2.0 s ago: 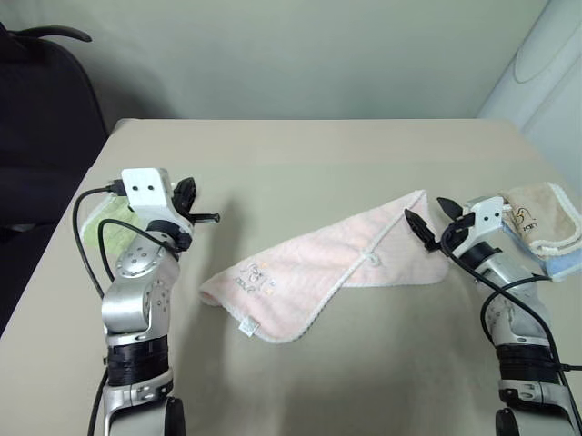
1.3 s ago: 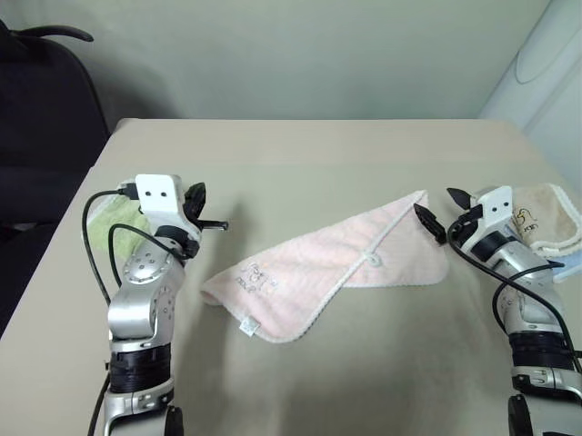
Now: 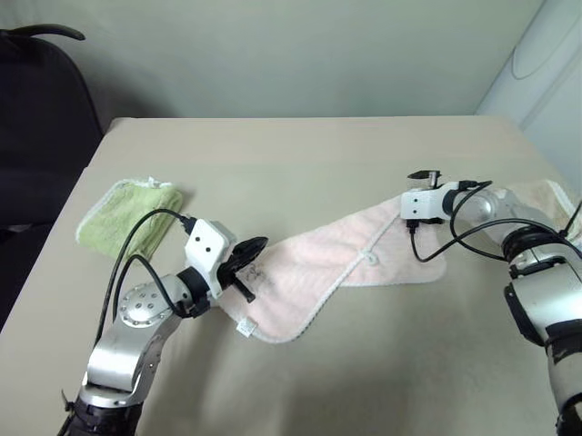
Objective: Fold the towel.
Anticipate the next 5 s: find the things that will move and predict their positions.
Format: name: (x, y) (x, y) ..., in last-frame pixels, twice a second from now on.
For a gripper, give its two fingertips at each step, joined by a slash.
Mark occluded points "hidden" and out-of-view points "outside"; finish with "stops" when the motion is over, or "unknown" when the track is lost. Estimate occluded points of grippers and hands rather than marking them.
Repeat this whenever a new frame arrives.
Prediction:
pink towel: (331, 264) (331, 264) (331, 264) (331, 264) (331, 264) (331, 263) (338, 220) (348, 131) (355, 221) (344, 255) (321, 243)
left gripper: (257, 240)/(268, 239) (254, 253)/(264, 253) (257, 284)/(261, 318) (270, 304)/(270, 347) (280, 316)/(279, 338) (288, 325)/(287, 331) (269, 186)/(272, 190) (245, 71)/(249, 75) (258, 228)/(261, 232) (255, 292)/(258, 296) (230, 244)/(233, 247)
right gripper: (406, 205)/(407, 176) (405, 214)/(407, 190) (406, 215)/(409, 193) (409, 213)/(412, 196) (413, 208)/(415, 198) (416, 204)/(416, 200) (448, 184)/(450, 179) (497, 116)/(498, 110) (479, 235)/(481, 229) (464, 245)/(467, 239) (416, 198)/(418, 193)

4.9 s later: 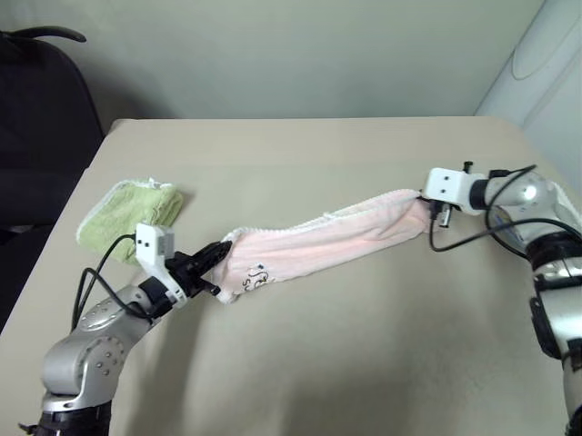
pink towel: (320, 243) (326, 243) (324, 242) (324, 242) (324, 242) (324, 243) (327, 243) (343, 238) (344, 236) (320, 249) (320, 249)
left gripper: (229, 241)/(233, 243) (232, 257)/(235, 260) (199, 236)/(218, 237) (209, 238)/(231, 248) (236, 269)/(250, 295) (235, 280)/(247, 307) (232, 280)/(243, 305) (221, 246)/(237, 259) (226, 227)/(244, 230) (234, 226)/(253, 227) (229, 238)/(249, 236)
right gripper: (418, 198)/(420, 193) (406, 197)/(407, 192) (425, 181)/(444, 155) (432, 190)/(444, 170) (428, 214)/(424, 204) (423, 220)/(418, 204) (425, 219)/(420, 207) (442, 204)/(440, 195) (421, 185)/(419, 181) (363, 255)/(360, 242) (381, 225)/(390, 207)

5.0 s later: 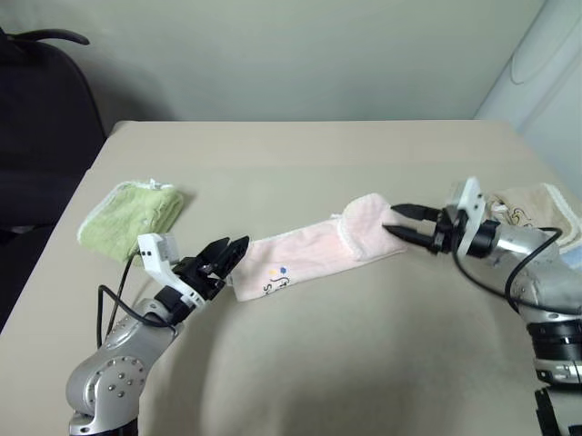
pink towel: (320, 249) (320, 249) (320, 249) (320, 249) (321, 249) (282, 240) (315, 230) (328, 231) (331, 234) (333, 239) (333, 241)
left gripper: (229, 238)/(249, 236) (219, 270)/(245, 263) (234, 294)/(249, 287) (252, 281)/(258, 273) (248, 273)/(252, 268) (198, 240)/(202, 237) (321, 219)/(324, 215) (344, 220)/(347, 219) (331, 225)/(335, 227) (321, 236)/(326, 240) (274, 205)/(277, 207)
right gripper: (381, 225)/(390, 207) (362, 220)/(366, 211) (346, 211)/(348, 208) (343, 204)/(346, 201) (350, 196)/(352, 193) (352, 194)/(355, 191) (375, 180)/(378, 178) (369, 191)/(371, 188) (353, 208)/(356, 206) (340, 231)/(343, 228) (366, 229)/(369, 226)

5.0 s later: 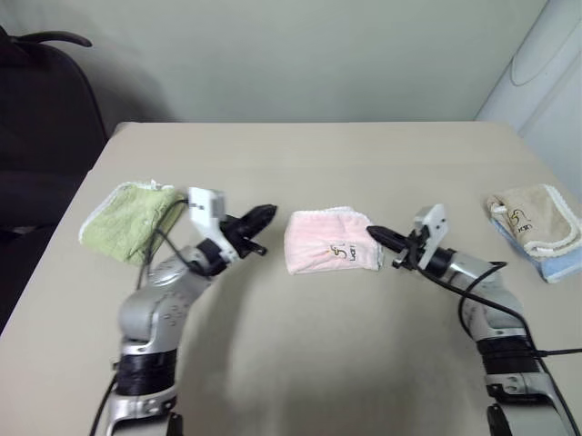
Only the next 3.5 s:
pink towel: (333, 241) (333, 241) (349, 243) (361, 245) (344, 210) (229, 134) (147, 176) (128, 193)
left gripper: (274, 205)/(277, 207) (271, 242)/(275, 237) (312, 238)/(316, 233) (339, 249)/(343, 245) (327, 213)/(331, 209) (218, 135)/(221, 131) (155, 194)/(154, 185) (95, 225)/(92, 215)
right gripper: (366, 229)/(369, 226) (368, 218)/(386, 202) (367, 210)/(386, 194) (366, 207)/(386, 192) (384, 190)/(407, 178) (399, 179)/(424, 170) (385, 178)/(409, 169) (370, 184)/(392, 173)

